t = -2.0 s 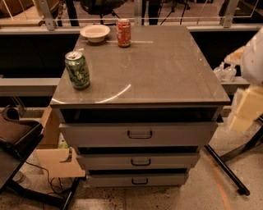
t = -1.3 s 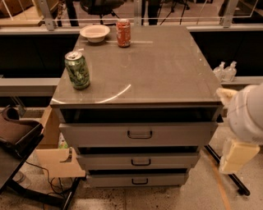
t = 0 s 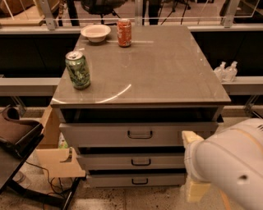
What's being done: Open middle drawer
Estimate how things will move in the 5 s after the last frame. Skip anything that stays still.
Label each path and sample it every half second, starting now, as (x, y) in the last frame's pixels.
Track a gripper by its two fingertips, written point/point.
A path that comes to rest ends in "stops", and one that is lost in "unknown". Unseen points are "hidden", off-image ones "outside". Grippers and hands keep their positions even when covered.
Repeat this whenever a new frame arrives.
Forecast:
robot gripper: (185, 133)/(191, 199) (168, 150)/(175, 208) (158, 154)/(165, 208) (150, 155)/(157, 208) (148, 156)/(155, 208) (147, 157)/(153, 208) (144, 160)/(151, 208) (142, 162)/(148, 208) (141, 162)/(148, 207) (140, 160)/(144, 204) (140, 160)/(144, 203)

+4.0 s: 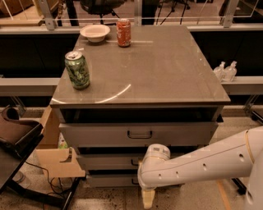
grey drawer with black handle: (138, 159) (138, 159) (138, 159) (138, 159) (138, 160) (139, 163) (139, 167) (139, 168) (139, 170) stops
robot gripper: (141, 162)/(148, 207) (140, 160)/(144, 204) (140, 160)/(144, 203) (141, 161)/(145, 201) (141, 162)/(144, 193) (142, 168)/(144, 184) (142, 175)/(143, 180) (142, 177)/(143, 182) (143, 181)/(143, 186) (144, 183)/(145, 187) (148, 180)/(149, 185)

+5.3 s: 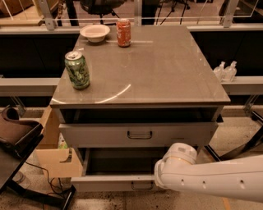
robot gripper: (159, 173)/(160, 178) (165, 168)/(165, 174) (168, 166)/(168, 171) (165, 164)/(166, 169) (164, 163)/(164, 168) (164, 162)/(165, 167) (166, 162)/(166, 167) (165, 164)/(165, 169) (163, 165)/(163, 170) (161, 167)/(162, 172) (161, 171)/(162, 176)

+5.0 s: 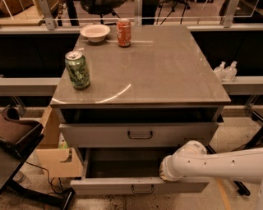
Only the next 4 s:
grey drawer with black handle: (139, 173) (139, 177) (139, 181) (140, 186) (140, 190) stops
robot gripper: (161, 171)/(162, 176) (163, 180)/(163, 185) (165, 188)/(166, 193) (168, 196)/(169, 201) (171, 204)/(172, 208) (172, 206)/(172, 208) (171, 206)/(172, 208) (170, 205)/(172, 208) (168, 203)/(173, 208)

